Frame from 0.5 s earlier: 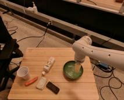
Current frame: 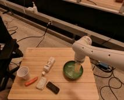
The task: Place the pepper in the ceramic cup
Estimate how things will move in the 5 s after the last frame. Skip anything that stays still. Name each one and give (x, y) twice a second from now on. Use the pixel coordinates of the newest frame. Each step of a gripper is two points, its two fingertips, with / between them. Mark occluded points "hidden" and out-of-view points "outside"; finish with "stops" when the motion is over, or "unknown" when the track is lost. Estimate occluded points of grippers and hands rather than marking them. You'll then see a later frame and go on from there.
robot's right gripper: (77, 72)/(79, 59) (77, 72)/(79, 59) (77, 72)/(79, 59) (77, 71)/(79, 59) (68, 70)/(70, 57) (53, 74)/(52, 60) (51, 75)/(49, 61) (42, 81)/(38, 68) (35, 85)/(30, 72) (35, 85)/(30, 72) (36, 85)/(33, 73)

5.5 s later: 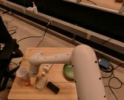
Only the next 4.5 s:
orange-red pepper: (31, 82) (31, 81) (32, 78) (37, 74) (39, 66) (29, 66) (20, 67) (21, 69) (21, 70) (22, 72)
robot's right gripper: (32, 84)/(31, 76) (31, 81)/(31, 80) (33, 78)/(32, 77) (37, 74)/(37, 73) (39, 66)/(39, 65) (29, 63)/(29, 62) (21, 69)/(19, 67) (23, 74)/(19, 65) (24, 75)/(18, 63) (27, 73)/(21, 61)

